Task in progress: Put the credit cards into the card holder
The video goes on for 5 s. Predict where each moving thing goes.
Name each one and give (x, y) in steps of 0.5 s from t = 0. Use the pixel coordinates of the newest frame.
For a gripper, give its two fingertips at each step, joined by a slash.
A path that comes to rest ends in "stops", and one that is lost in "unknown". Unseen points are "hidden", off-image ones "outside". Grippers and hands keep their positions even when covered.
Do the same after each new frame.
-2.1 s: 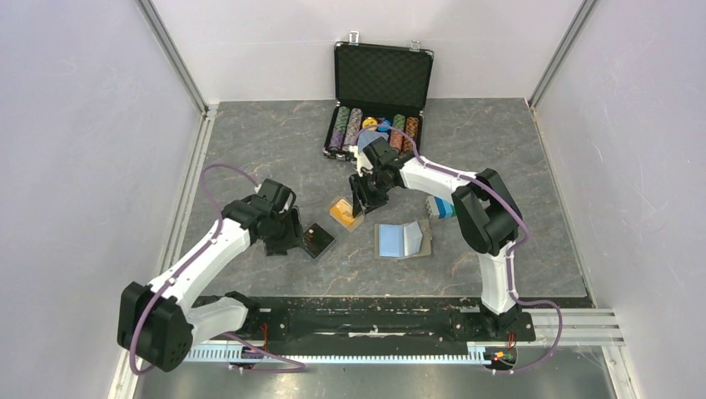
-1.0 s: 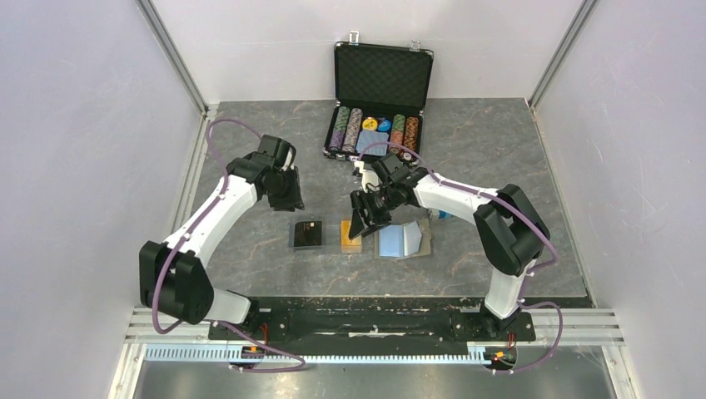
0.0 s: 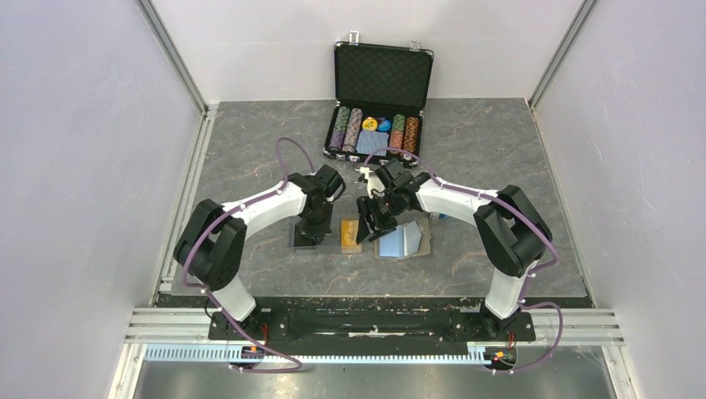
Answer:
orange credit card: (351, 234) (351, 234) (351, 234) (351, 234) (351, 234) (351, 234) (354, 234) (355, 233) (355, 229) (354, 208) (360, 202)
robot's left gripper: (320, 241)/(320, 241) (314, 237)/(319, 237) (336, 233)/(348, 232) (344, 237)/(344, 237) (343, 234)/(343, 234) (343, 236)/(344, 236) (344, 235)/(344, 235) (357, 229)/(358, 229) (358, 230)/(358, 230) (350, 204)/(350, 204) (361, 202)/(361, 202)
robot's right gripper: (358, 241)/(368, 240) (357, 241)/(368, 239) (358, 237)/(369, 235) (359, 239)/(370, 237) (359, 239)/(370, 237) (359, 239)/(369, 238) (359, 239)/(369, 237) (361, 240)/(372, 239) (363, 236)/(374, 235) (371, 202)/(383, 202) (368, 202)/(373, 203)

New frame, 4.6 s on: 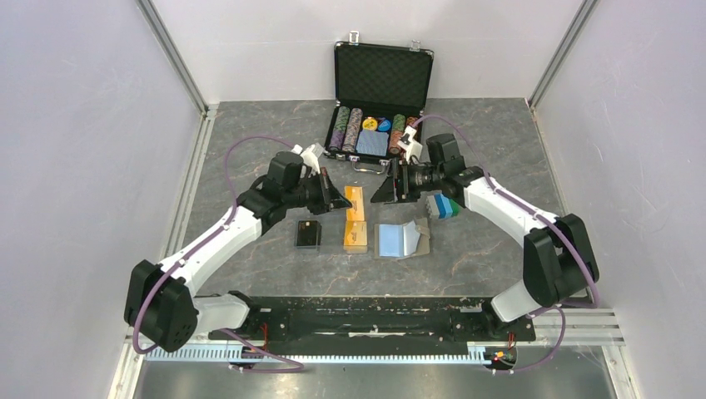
orange credit card: (354, 204) (361, 202) (367, 204) (389, 221) (412, 238) (412, 241) (410, 241) (409, 241) (407, 238) (405, 240) (399, 241)
orange credit card: (355, 234) (355, 234) (355, 234) (355, 234) (355, 234) (352, 233) (334, 233) stops
clear tray with black and orange card stacks: (332, 235) (332, 235) (332, 235) (332, 235) (332, 235) (329, 234) (311, 233) stops
robot's left gripper: (351, 204)/(351, 204) (362, 202)/(362, 202) (356, 205)/(364, 202) (370, 220)/(377, 218) (384, 236)/(385, 236) (370, 239)/(370, 239) (351, 238)/(351, 238) (371, 235)/(371, 235) (375, 244)/(375, 244) stops
robot's right gripper: (371, 201)/(382, 201) (368, 201)/(371, 202) (370, 203)/(370, 203) (396, 219)/(396, 219) (415, 236)/(415, 236) (415, 240)/(415, 240) (414, 240)/(414, 240) (412, 239)/(412, 239) (410, 237)/(410, 237) (409, 241)/(409, 241) (406, 241)/(406, 241)

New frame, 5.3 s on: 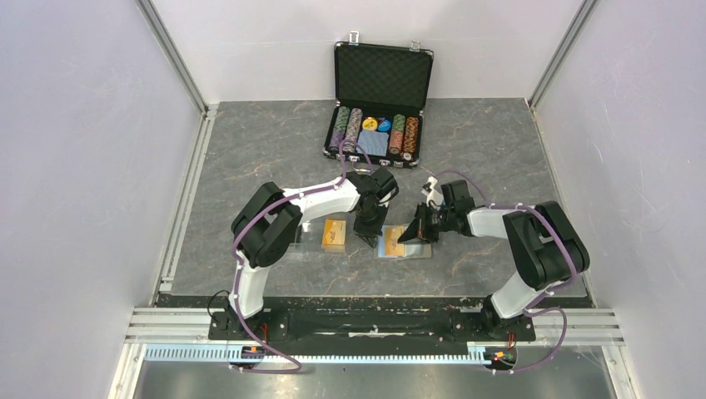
robot's left gripper: (375, 246)/(375, 246) (375, 246)/(375, 246) (376, 246)/(376, 246) (372, 246)/(375, 247) (374, 228)/(381, 228) (378, 232)/(388, 232) (377, 234)/(385, 234) (377, 233)/(383, 233) (382, 235)/(385, 235) stops

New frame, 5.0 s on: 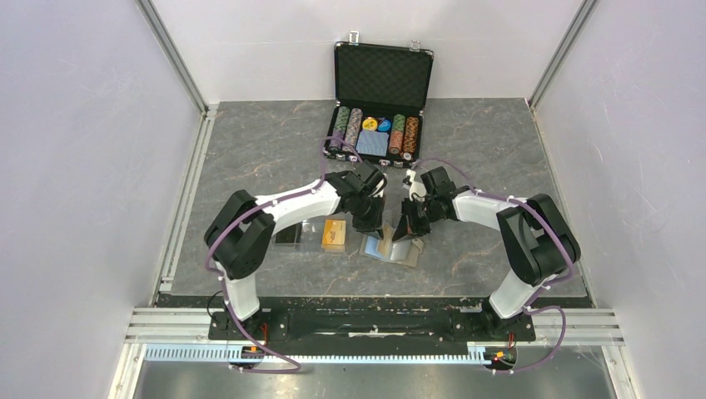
grey card holder with blue sleeves: (392, 247) (381, 243) stops
robot's left gripper: (382, 237)/(382, 237) (370, 233)/(379, 233) (385, 234)/(396, 234) (393, 234)/(407, 233) (374, 211)/(386, 207) (322, 218)/(334, 213) (311, 236)/(325, 232) (316, 241)/(326, 238) (325, 240)/(325, 240) (326, 238)/(326, 238) (333, 236)/(334, 235)
robot's right gripper: (393, 239)/(393, 239) (391, 230)/(391, 230) (398, 220)/(398, 220) (398, 220)/(398, 220) (390, 223)/(390, 223) (375, 228)/(377, 228) (364, 227)/(368, 226) stops

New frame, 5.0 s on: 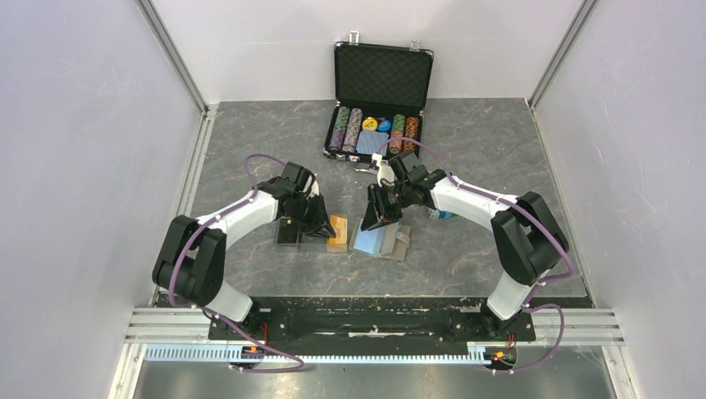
orange credit card: (338, 230) (338, 227) (345, 205) (356, 201) (364, 204) (376, 215) (382, 224) (385, 230) (389, 233) stops
robot's left gripper: (333, 236)/(335, 235) (336, 232)/(336, 232) (343, 212)/(343, 212) (355, 208)/(355, 208) (359, 210)/(361, 210) (358, 218)/(366, 216) (357, 237)/(357, 237) (339, 235)/(339, 235) (354, 233)/(354, 233) (357, 246)/(357, 246) (355, 247)/(356, 247)
robot's right gripper: (362, 228)/(367, 228) (361, 227)/(368, 227) (369, 208)/(380, 207) (368, 205)/(372, 206) (365, 208)/(365, 208) (377, 217)/(377, 217) (386, 229)/(386, 229) (384, 236)/(384, 236) (389, 236)/(389, 236) stops

